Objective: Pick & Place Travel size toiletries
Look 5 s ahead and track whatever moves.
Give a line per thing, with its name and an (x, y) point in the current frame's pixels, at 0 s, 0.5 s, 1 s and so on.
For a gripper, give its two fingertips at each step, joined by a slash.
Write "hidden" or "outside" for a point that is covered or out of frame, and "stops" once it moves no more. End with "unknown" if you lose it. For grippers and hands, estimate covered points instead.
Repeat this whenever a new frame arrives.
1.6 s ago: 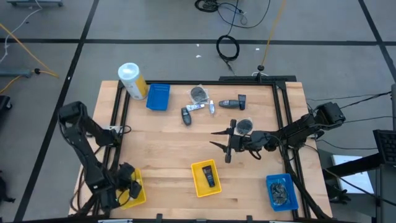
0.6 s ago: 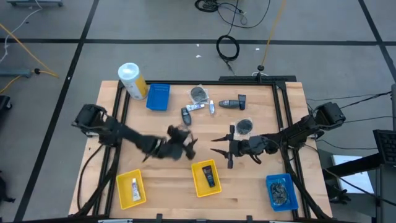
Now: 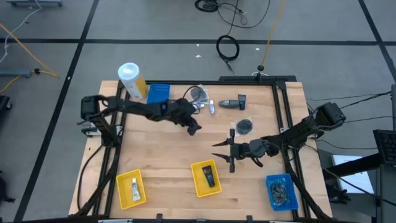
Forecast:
robot's left gripper: (196, 121)/(201, 127) (192, 111)/(199, 120) (183, 106)/(193, 115) (186, 111)/(196, 118) (183, 112)/(193, 119) (179, 116)/(191, 122) (179, 116)/(191, 120) (179, 117)/(191, 120) (181, 118)/(189, 119) (182, 119)/(189, 121) (188, 121)/(195, 126)

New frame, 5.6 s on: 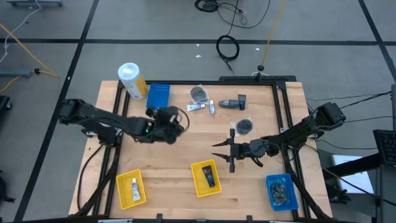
dark gray bottle: (170, 113) hidden hidden hidden hidden hidden hidden hidden (157, 101) stops
robot's left gripper: (171, 107)/(178, 112) (150, 92)/(158, 95) (153, 91)/(161, 94) (154, 92)/(161, 95) (153, 95)/(161, 99) (151, 97)/(161, 102) (152, 93)/(163, 99) (173, 113)/(179, 121) (182, 133)/(185, 143) (180, 124)/(185, 133) (179, 122)/(184, 130)
robot's right gripper: (212, 153)/(212, 146) (212, 153)/(212, 146) (212, 153)/(212, 146) (212, 153)/(212, 146) (212, 153)/(212, 146) (212, 153)/(212, 146) (212, 153)/(212, 146) (213, 147)/(214, 141) (211, 157)/(211, 150) (215, 129)/(220, 121) (209, 128)/(213, 119)

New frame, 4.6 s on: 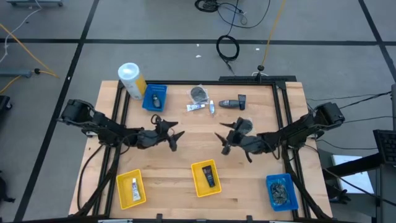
black toiletry tube: (242, 102) (242, 102) (242, 102) hidden hidden (239, 105) (226, 125) (208, 162) (202, 169) hidden hidden
robot's right gripper: (215, 133)/(220, 124) (211, 121)/(216, 112) (230, 101)/(238, 93) (239, 107)/(248, 101) (238, 104)/(246, 100) (244, 106)/(247, 104) (223, 129)/(225, 126) (215, 165)/(213, 161) (204, 176)/(206, 172) stops

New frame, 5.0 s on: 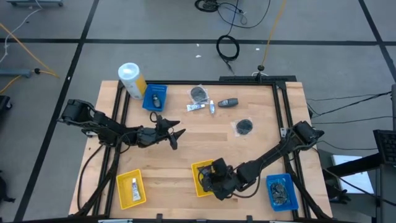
robot's left gripper: (181, 122)/(186, 129) (181, 122)/(186, 129) (181, 122)/(186, 129) (181, 122)/(186, 129) (184, 126)/(187, 135) (202, 110)/(207, 119) (202, 94)/(206, 103) (196, 89)/(204, 98) (198, 93)/(202, 99) (200, 96)/(201, 98) (205, 96)/(205, 98)
robot's right gripper: (205, 176)/(208, 174) (202, 177)/(206, 175) (200, 178)/(207, 174) (208, 172)/(213, 163) (224, 138)/(228, 133) (229, 128)/(232, 124) (229, 132)/(231, 127) (228, 135)/(230, 131) stops

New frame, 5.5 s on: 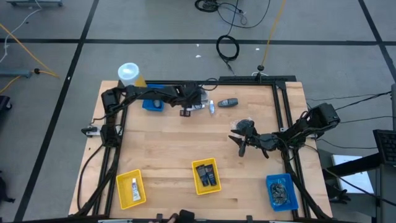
black disc in clear wrapper: (199, 94) (200, 94) (201, 94) (202, 95) (204, 102) (209, 111) (212, 113) (215, 120) (223, 138) (254, 181) (279, 198)
robot's left gripper: (191, 96)/(190, 100) (196, 94)/(195, 104) (194, 97)/(194, 100) (193, 97)/(193, 97) (197, 109)/(197, 109) (201, 119)/(201, 119) (203, 124)/(203, 124) (208, 121)/(207, 124) (195, 112)/(195, 124) (201, 126)/(202, 139) (202, 132)/(202, 145)
robot's right gripper: (228, 135)/(230, 131) (228, 135)/(230, 131) (228, 135)/(230, 131) (228, 135)/(230, 131) (226, 139)/(227, 134) (215, 129)/(217, 121) (211, 125)/(212, 120) (212, 122)/(212, 121) (220, 136)/(220, 135) (256, 182)/(256, 181) (284, 198)/(285, 197)

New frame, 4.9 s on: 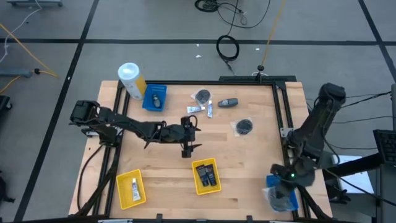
black disc in clear wrapper: (278, 199) (279, 195) (280, 191) stops
small white toothpaste tube: (196, 109) (196, 109) (196, 109) (196, 109) (196, 109) (196, 109) (196, 109) (196, 109) (196, 109) (194, 114) (190, 122)
robot's left gripper: (202, 131)/(202, 144) (202, 136)/(202, 150) (202, 137)/(201, 151) (202, 137)/(202, 151) (202, 137)/(202, 151) (203, 134)/(204, 148) (199, 122)/(202, 135) (196, 108)/(202, 118) (196, 105)/(201, 113) (198, 114)/(199, 115) (185, 132)/(186, 135)
robot's right gripper: (278, 198)/(279, 198) (287, 188)/(288, 187) (280, 190)/(281, 189) (280, 190)/(284, 189) (285, 186)/(288, 185) (250, 157)/(249, 152) (221, 147)/(222, 140) (212, 140)/(215, 129) (211, 137)/(214, 127) stops

